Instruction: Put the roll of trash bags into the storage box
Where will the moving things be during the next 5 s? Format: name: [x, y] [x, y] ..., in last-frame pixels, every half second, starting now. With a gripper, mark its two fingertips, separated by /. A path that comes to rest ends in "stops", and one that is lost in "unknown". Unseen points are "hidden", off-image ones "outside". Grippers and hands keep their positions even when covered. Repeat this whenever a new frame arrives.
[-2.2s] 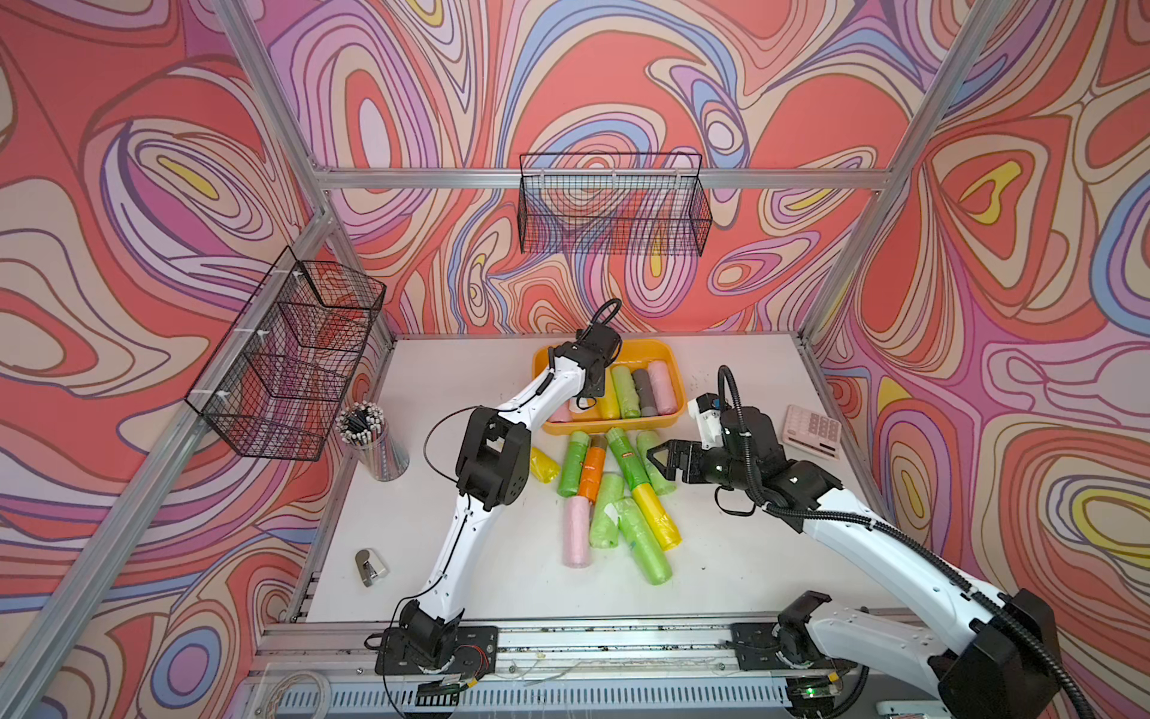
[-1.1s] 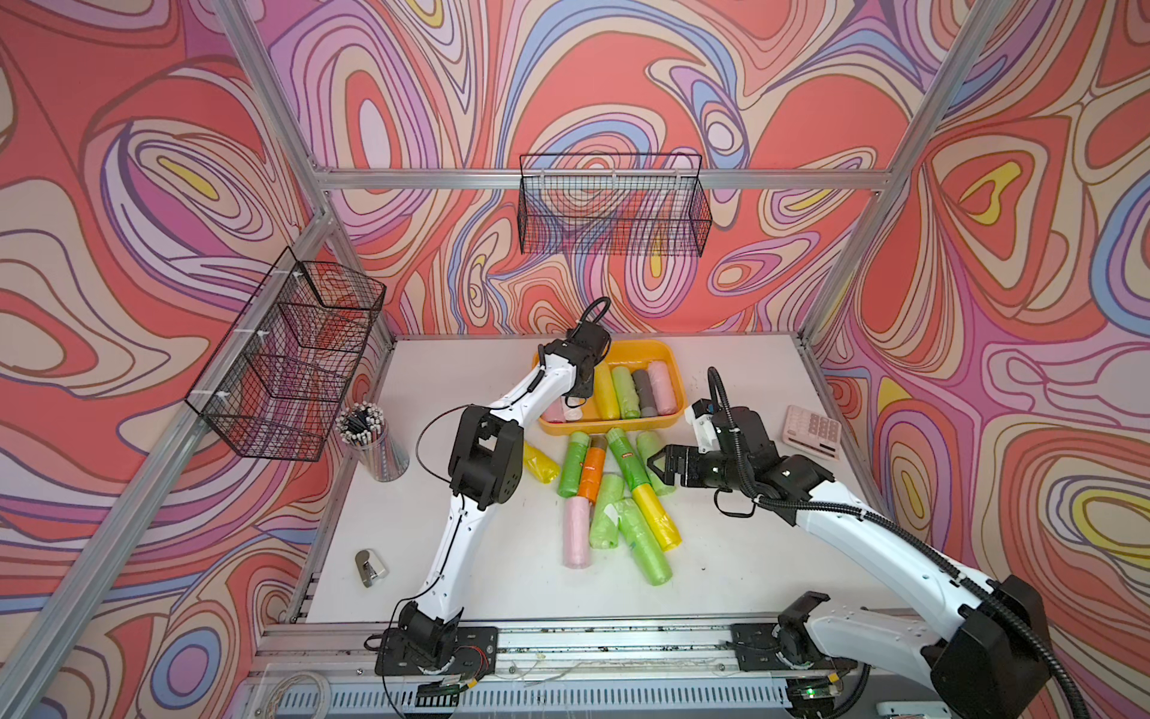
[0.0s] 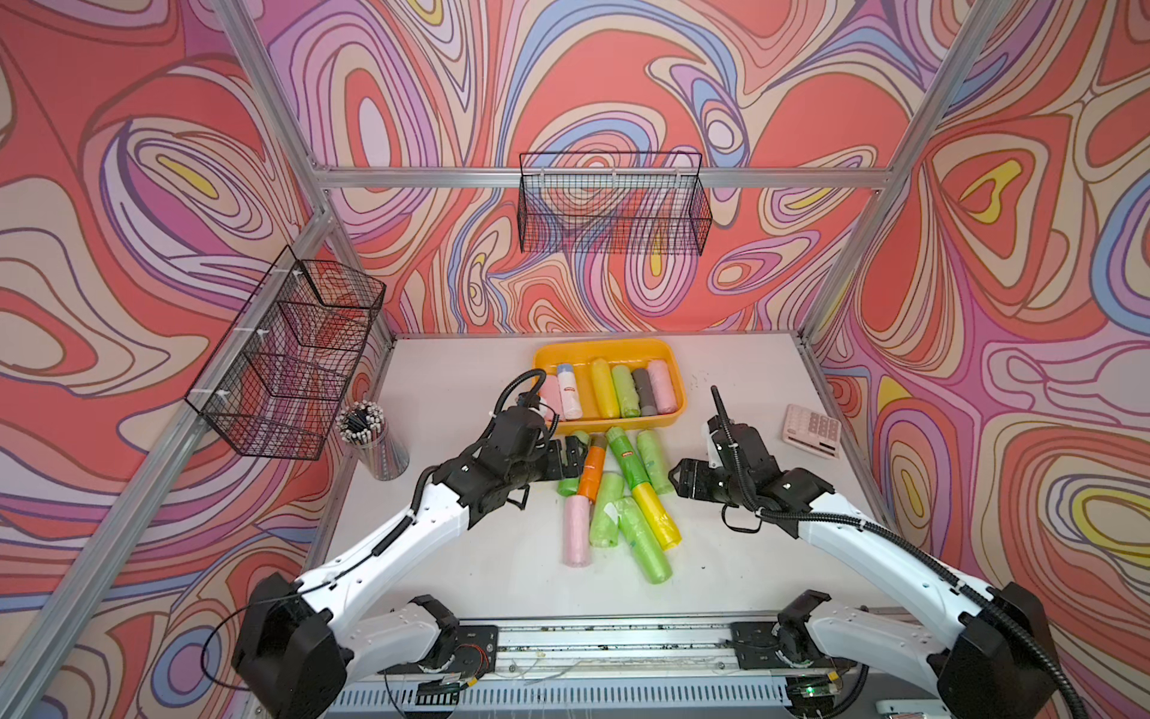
yellow trash bag roll: [656, 516] [656, 516] [656, 516] [656, 516] [656, 516] [656, 516] [658, 517] [662, 514] [661, 505] [652, 487] [636, 459]
left gripper: [575, 440]/[580, 471] [577, 460]/[582, 493] [586, 464]/[586, 494] [598, 473]/[597, 503] [604, 476]/[600, 505] [604, 476]/[600, 505] [604, 477]/[601, 505] [606, 478]/[602, 507] [605, 478]/[602, 507] [594, 478]/[591, 509] [583, 471]/[579, 506]
right gripper: [670, 471]/[681, 494] [672, 484]/[683, 505] [663, 496]/[676, 518] [650, 510]/[665, 530] [648, 516]/[665, 532] [647, 516]/[665, 529] [646, 518]/[668, 523] [651, 518]/[672, 517] [650, 510]/[672, 509] [641, 491]/[663, 492] [625, 463]/[646, 464]

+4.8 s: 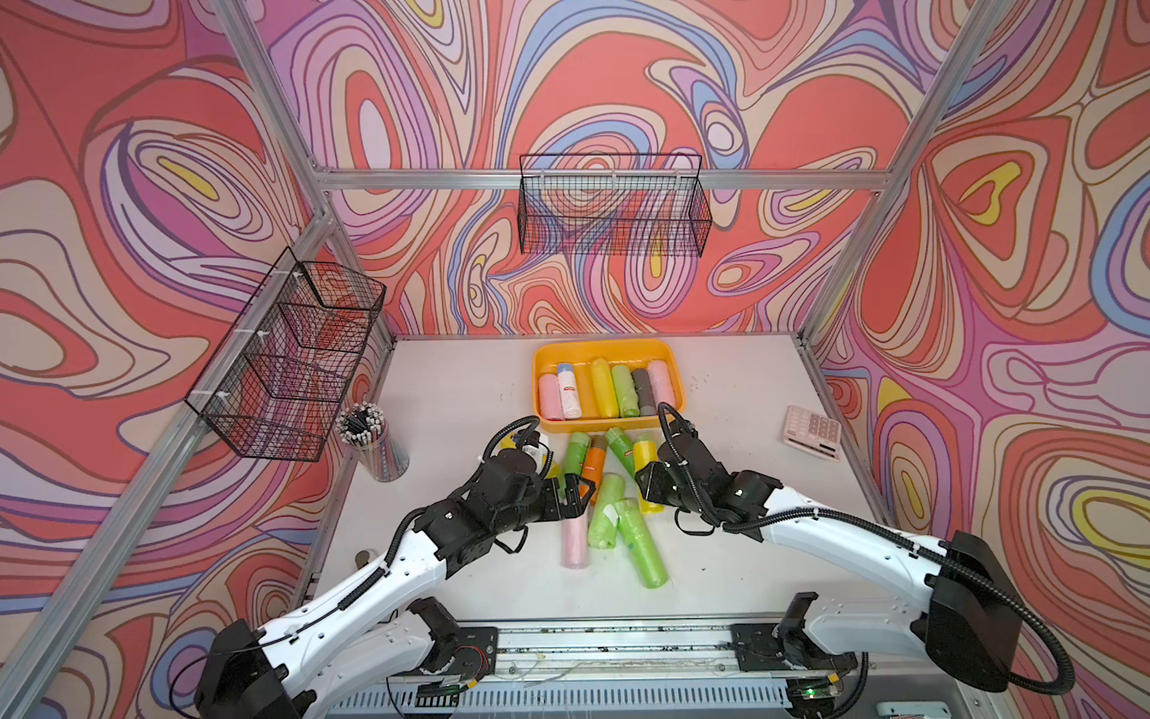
yellow trash bag roll: [647, 476] [618, 433] [593, 428] [591, 410] [583, 388] stops
left gripper: [588, 478]/[584, 510] [579, 462]/[575, 496] [570, 458]/[566, 494] [561, 465]/[557, 501] [563, 458]/[561, 495] [566, 454]/[562, 492] [558, 461]/[555, 498] [557, 461]/[555, 499] [555, 458]/[554, 495] [544, 455]/[548, 488] [526, 448]/[535, 478]
right gripper: [636, 480]/[658, 482] [607, 439]/[629, 439] [584, 431]/[606, 431] [582, 414]/[603, 412] [574, 392]/[596, 390] [576, 386]/[597, 384] [577, 390]/[598, 389] [572, 385]/[593, 389] [574, 367]/[580, 388] [594, 370]/[598, 395] [611, 379]/[615, 406]

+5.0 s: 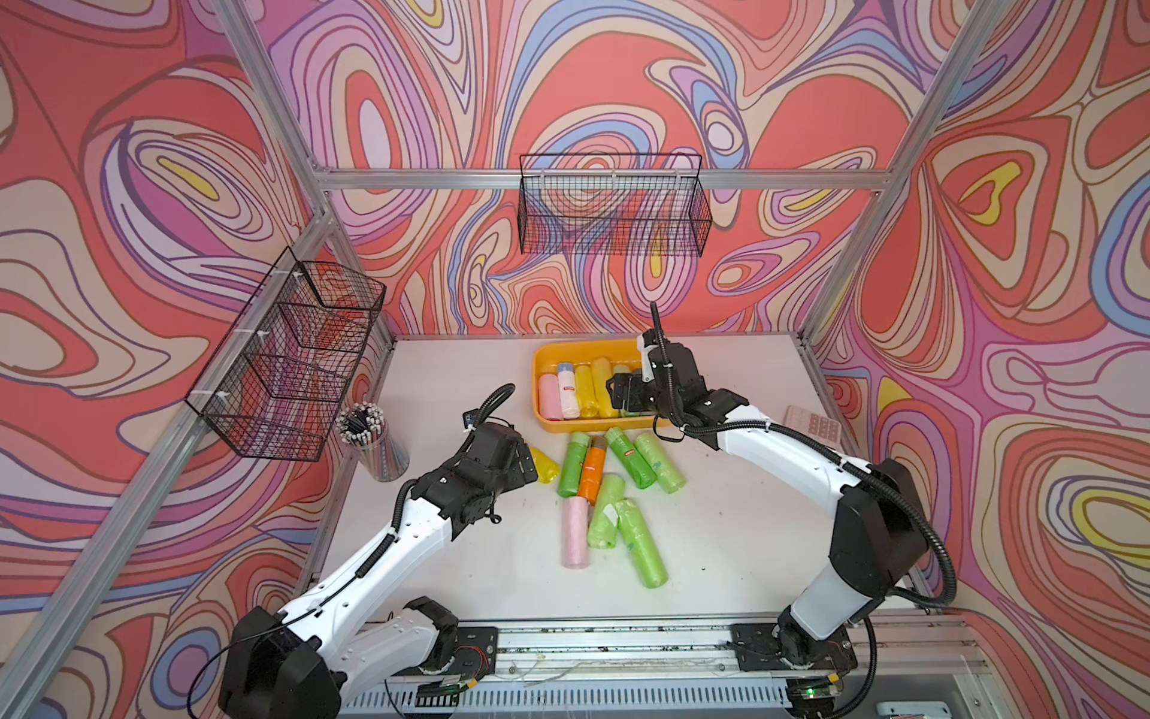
left gripper: [526, 448]/[535, 478] [525, 444]/[536, 473] [526, 441]/[539, 469] [528, 441]/[537, 468] [534, 443]/[530, 468] [539, 445]/[525, 469] [540, 452]/[520, 469] stops
right gripper: [611, 379]/[615, 406] [615, 404]/[624, 431] [618, 424]/[631, 451] [618, 424]/[631, 451] [618, 424]/[631, 451] [618, 424]/[631, 451] [614, 420]/[626, 447] [611, 419]/[624, 446] [605, 419]/[619, 444] stops

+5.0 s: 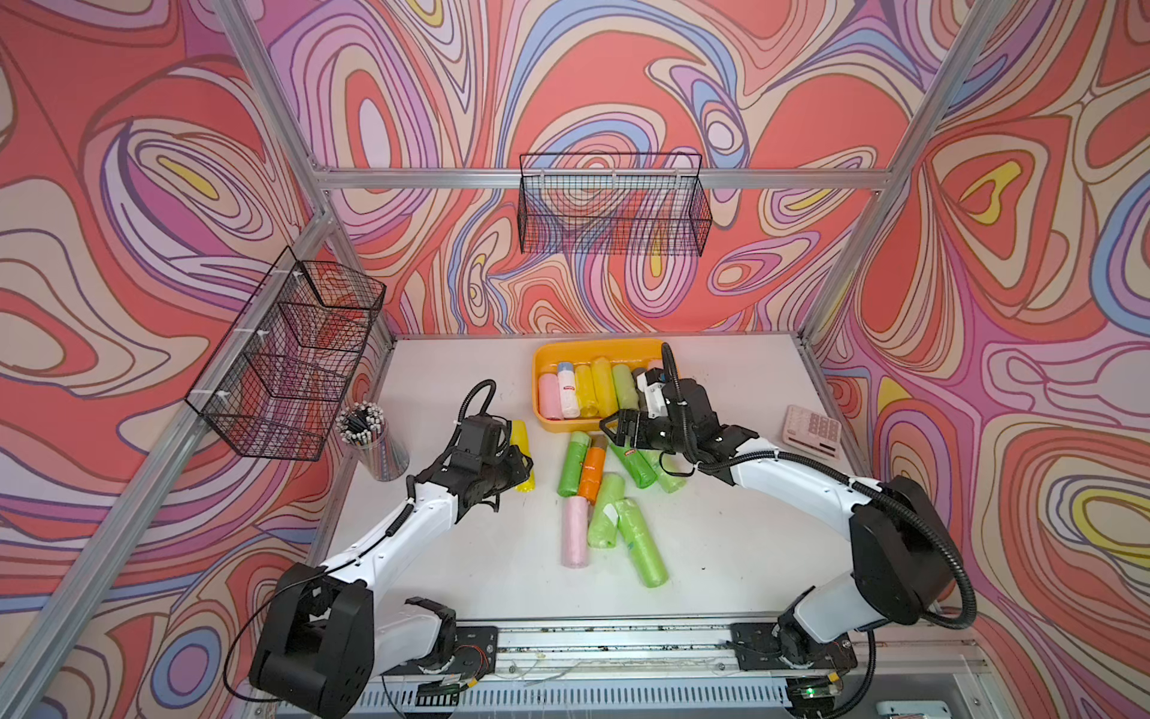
yellow trash bag roll: [521, 455] [528, 448] [539, 428] [544, 418] [553, 401] [559, 390] [563, 385] stops
left gripper: [532, 460]/[512, 469] [539, 453]/[519, 462] [550, 435]/[530, 444] [555, 425]/[535, 434] [566, 405]/[544, 412] [571, 393]/[550, 399] [575, 386]/[554, 392] [578, 385]/[553, 390] [579, 373]/[568, 391] [573, 379]/[576, 409] [573, 417]/[576, 449]
right gripper: [602, 421]/[618, 444] [604, 421]/[618, 446] [604, 422]/[618, 446] [600, 419]/[616, 444] [606, 431]/[625, 454] [614, 434]/[632, 460] [620, 435]/[635, 462] [622, 435]/[636, 462] [625, 436]/[638, 463] [632, 441]/[644, 468] [636, 458]/[647, 486]

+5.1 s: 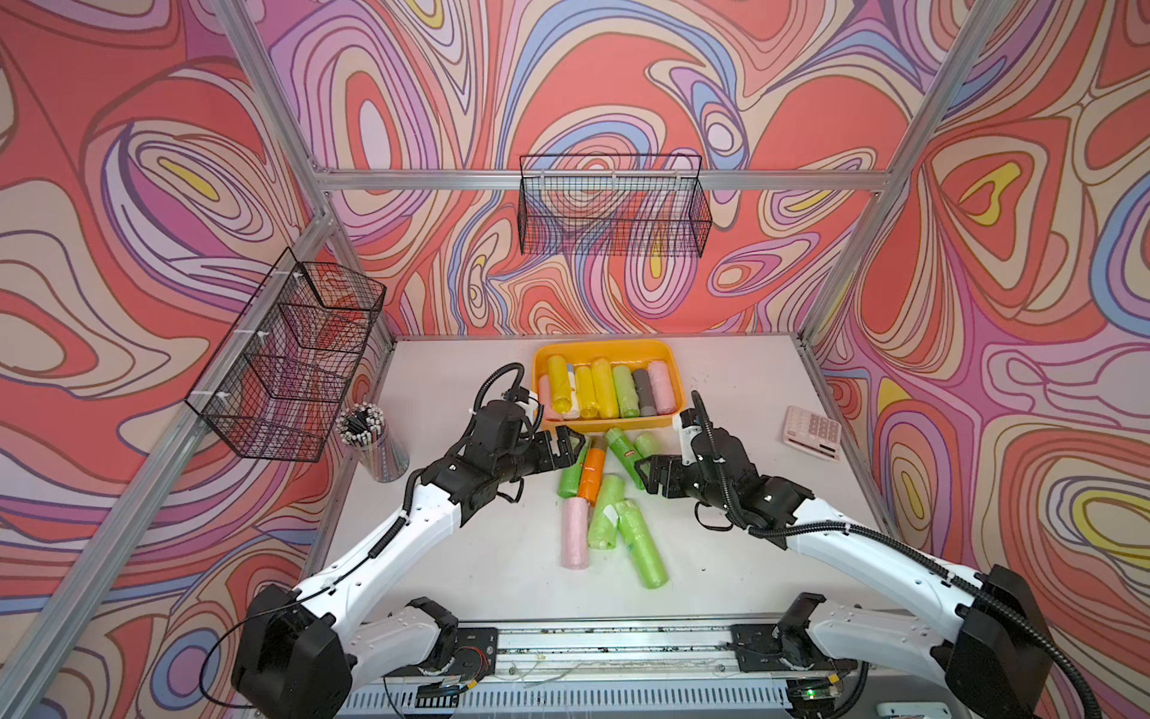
light green trash bag roll: [641, 543] [641, 543] [641, 543] [641, 543] [639, 540] [642, 539] [641, 530] [637, 506] [634, 473] [631, 457] [634, 440]
left gripper: [575, 430]/[577, 462] [557, 478]/[548, 510] [555, 493]/[544, 523] [557, 493]/[546, 523] [559, 493]/[548, 523] [563, 493]/[549, 523] [567, 487]/[554, 517] [570, 476]/[559, 506] [571, 465]/[562, 493] [574, 453]/[566, 483] [579, 444]/[571, 475]
right gripper: [636, 464]/[647, 493] [631, 512]/[641, 539] [624, 537]/[641, 561] [625, 545]/[651, 547] [624, 546]/[651, 541] [629, 546]/[655, 540] [629, 537]/[654, 532] [625, 513]/[649, 509] [624, 479]/[647, 475] [621, 463]/[644, 459] [622, 442]/[645, 439]

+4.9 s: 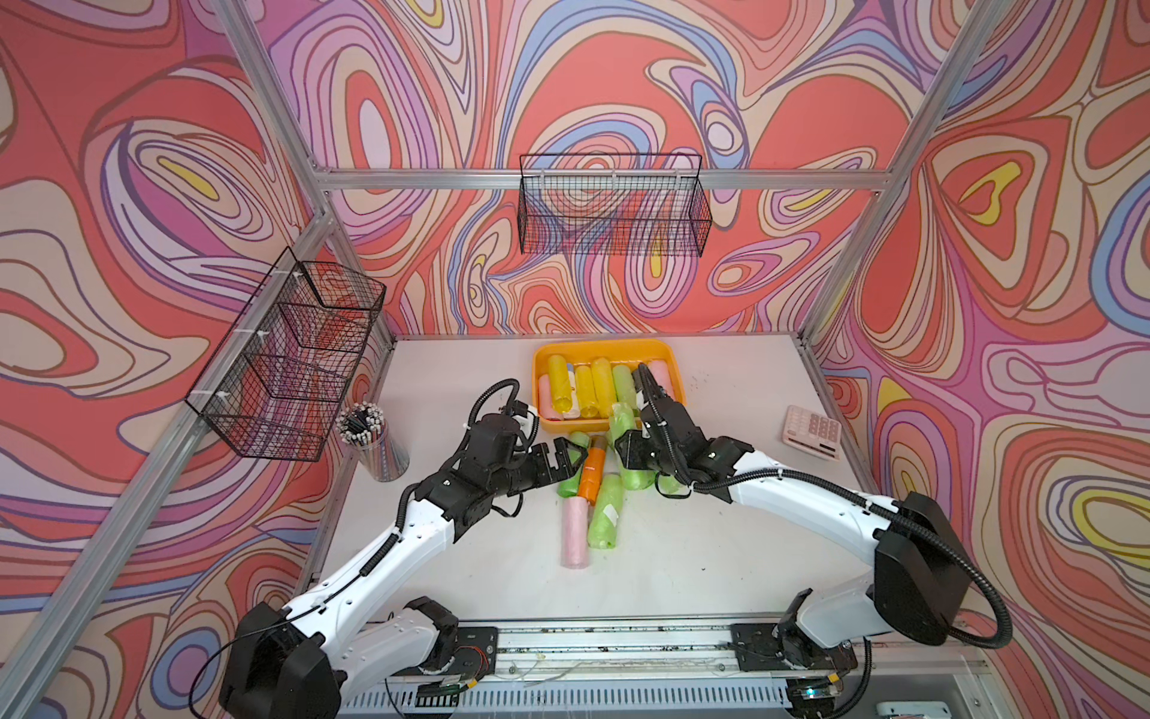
light green trash bag roll: [629, 446] [630, 415] [626, 388] [637, 381] [647, 379] stops
left gripper: [577, 444]/[570, 475] [579, 441]/[571, 473] [581, 440]/[573, 473] [584, 440]/[576, 472] [587, 440]/[580, 470] [591, 438]/[584, 468] [593, 437]/[586, 467] [590, 441]/[583, 472] [579, 451]/[571, 484] [577, 476]/[570, 509] [571, 496]/[568, 528]
right gripper: [618, 451]/[641, 448] [619, 416]/[642, 414] [617, 391]/[639, 389] [627, 381]/[648, 381] [635, 377]/[657, 377] [635, 377]/[660, 379] [633, 367]/[653, 379] [640, 367]/[647, 390] [650, 412]/[661, 435] [647, 431]/[661, 451] [643, 433]/[659, 453]

